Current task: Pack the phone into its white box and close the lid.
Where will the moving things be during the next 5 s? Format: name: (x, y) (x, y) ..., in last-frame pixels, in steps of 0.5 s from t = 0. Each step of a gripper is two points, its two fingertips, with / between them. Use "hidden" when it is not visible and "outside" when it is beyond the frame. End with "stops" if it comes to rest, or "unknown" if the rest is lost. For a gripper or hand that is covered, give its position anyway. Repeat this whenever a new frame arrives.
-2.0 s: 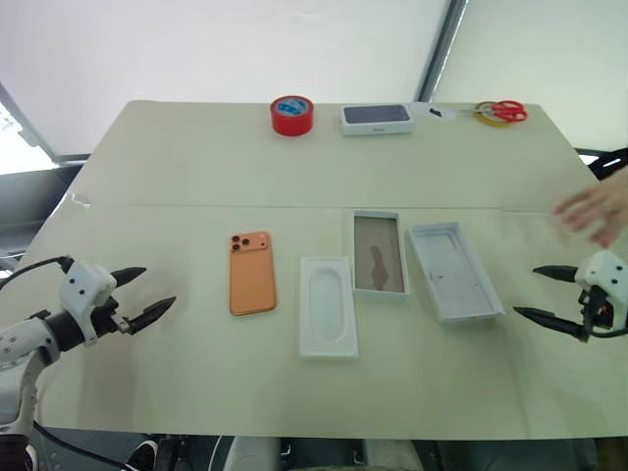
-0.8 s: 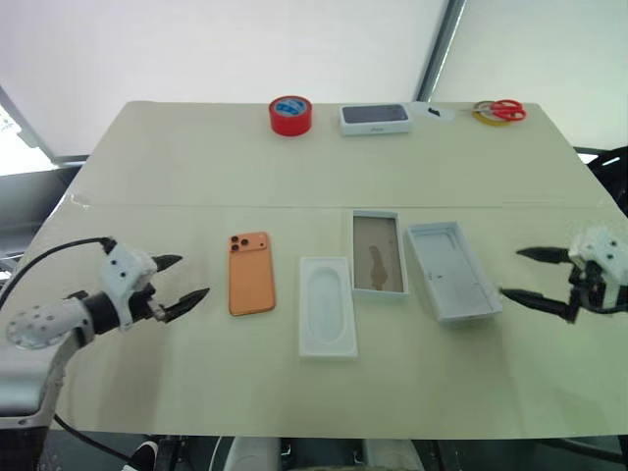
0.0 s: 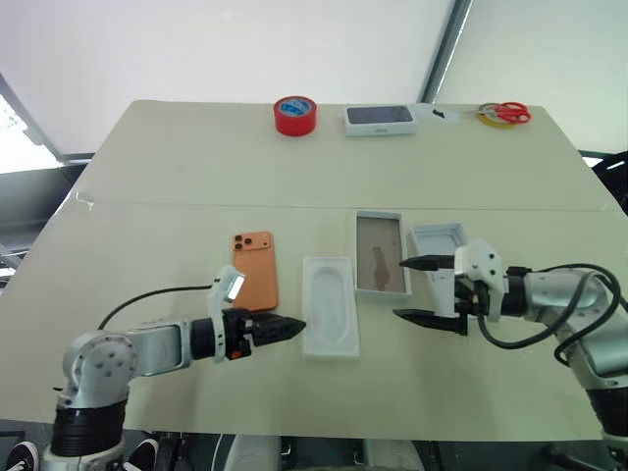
white insert tray: (331, 307) (335, 306) (338, 300) (330, 275) (324, 244) (322, 230) (332, 243) (342, 253) (340, 260) (339, 261) (341, 271)
white box base with brown interior: (382, 255) (387, 256) (391, 257) (374, 259) (354, 262) (342, 264) (342, 264) (342, 264) (340, 264) (339, 264) (341, 274)
left gripper: (301, 323)/(306, 324) (319, 322)/(325, 321) (315, 320)/(317, 319) (309, 297)/(311, 297) (303, 269)/(306, 268) (305, 257)/(308, 256) (312, 265)/(315, 264) (327, 270)/(331, 269) (295, 249)/(305, 257) (253, 233)/(268, 246) (242, 229)/(257, 243)
right gripper: (398, 264)/(392, 311) (397, 259)/(391, 306) (397, 259)/(391, 306) (373, 272)/(368, 308) (346, 284)/(344, 308) (345, 278)/(343, 306) (384, 264)/(378, 290) (399, 258)/(392, 284) (362, 239)/(360, 248) (336, 266)/(336, 268) (332, 296)/(332, 298)

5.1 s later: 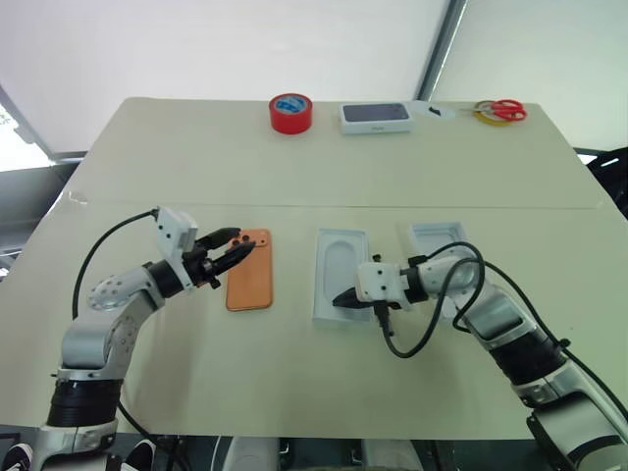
orange phone: (249, 269) (247, 270) (247, 270) (248, 269) (250, 267) (253, 263) (254, 261) (254, 258) (255, 254) (256, 250) (258, 244)
left gripper: (241, 229)/(256, 242) (237, 234)/(249, 243) (206, 258)/(211, 255) (228, 266)/(235, 263) (247, 267)/(256, 264) (260, 266)/(272, 262) (263, 267)/(272, 263) (261, 267)/(266, 265) (261, 263)/(265, 260) (262, 259)/(266, 256) (265, 254)/(269, 252)
right gripper: (333, 301)/(333, 304) (341, 274)/(341, 276) (268, 246)/(268, 248) (271, 262)/(271, 264) (274, 265)/(274, 268) (275, 266)/(275, 269) (276, 266)/(276, 269) (276, 266)/(276, 269) (272, 249)/(272, 265) (299, 267)/(300, 291) (338, 306)/(341, 327)

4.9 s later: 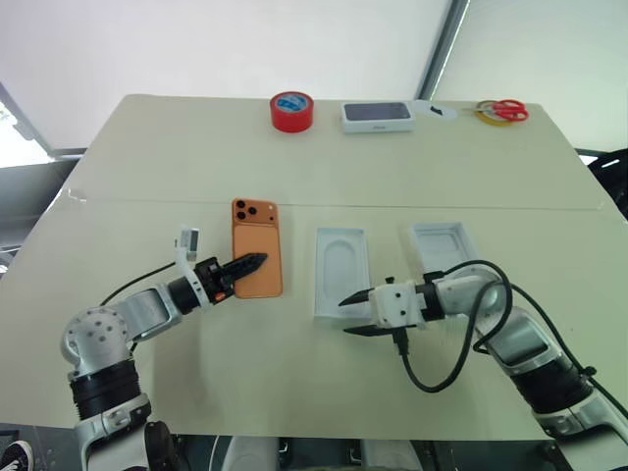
orange phone: (257, 247) (262, 231) (289, 222) (303, 228) (319, 240) (316, 245) (316, 245) (370, 263) (387, 272) stops
white insert tray: (342, 274) (329, 269) (314, 245) (314, 245) (317, 245) (317, 245) (317, 245) (371, 264) (387, 273) stops
white box base with brown interior: (342, 277) (329, 272) (314, 248) (314, 248) (317, 248) (317, 248) (317, 248) (371, 266) (388, 275) stops
white box lid with phone picture: (454, 272) (454, 272) (454, 272) (454, 272) (454, 272) (454, 272) (454, 272) (462, 273) (471, 275) (487, 275) (492, 274)
left gripper: (264, 257)/(268, 255) (270, 240)/(274, 237) (296, 232)/(300, 229) (309, 237)/(313, 235) (318, 236)/(326, 231) (289, 237)/(293, 235) (279, 243)/(282, 243) (338, 265)/(341, 265) (348, 272)/(351, 272) (310, 263)/(315, 269) (267, 249)/(284, 281)
right gripper: (339, 305)/(342, 330) (334, 309)/(334, 315) (308, 279)/(307, 296) (361, 239)/(356, 273) (356, 236)/(351, 271) (356, 237)/(351, 271) (353, 245)/(353, 248) (397, 263)/(397, 268) (416, 273)/(416, 277) (435, 263)/(432, 273) (457, 244)/(439, 274)

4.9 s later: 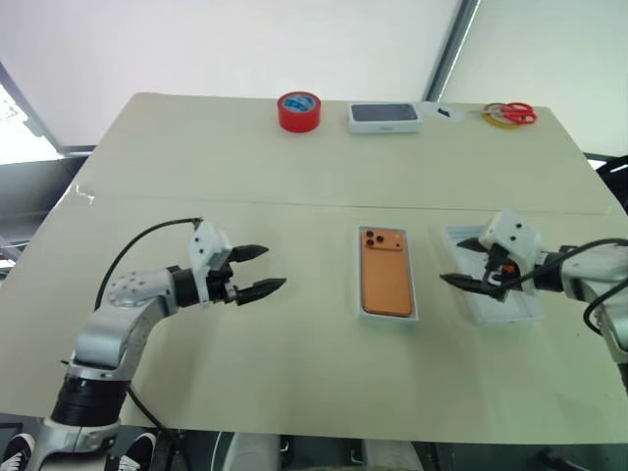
white box lid with phone picture: (492, 275) (494, 273) (494, 268) (471, 240) (448, 211) (385, 184) (325, 247) (321, 269) (336, 271) (354, 273) (368, 273)
left gripper: (269, 249)/(286, 280) (262, 250)/(276, 287) (260, 251)/(271, 291) (264, 253)/(272, 280) (268, 254)/(272, 268) (274, 243)/(276, 247) (288, 238)/(290, 240) (303, 257)/(304, 258) (313, 269)/(315, 271) (321, 280)/(322, 282) (329, 282)/(330, 284)
right gripper: (456, 244)/(440, 276) (459, 242)/(438, 268) (461, 244)/(436, 265) (442, 229)/(424, 243) (422, 213)/(412, 221) (366, 194)/(363, 195) (316, 254)/(312, 254) (313, 267)/(309, 266) (340, 261)/(337, 261) (381, 254)/(379, 255) (402, 249)/(401, 252)

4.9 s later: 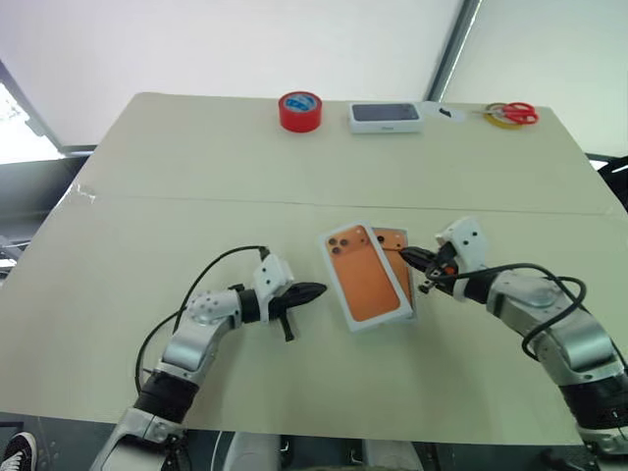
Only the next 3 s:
white box lid with phone picture: (365, 275) (380, 268) (390, 268) (392, 270) (388, 274) stops
left gripper: (326, 286)/(327, 287) (343, 267)/(344, 269) (355, 258)/(356, 260) (355, 252)/(356, 254) (365, 251)/(367, 253) (313, 246)/(321, 260) (230, 253)/(246, 277)
right gripper: (400, 249)/(399, 252) (407, 248)/(406, 251) (416, 253)/(416, 256) (425, 245)/(425, 247) (409, 262)/(408, 264) (418, 262)/(410, 283) (446, 244)/(431, 284)

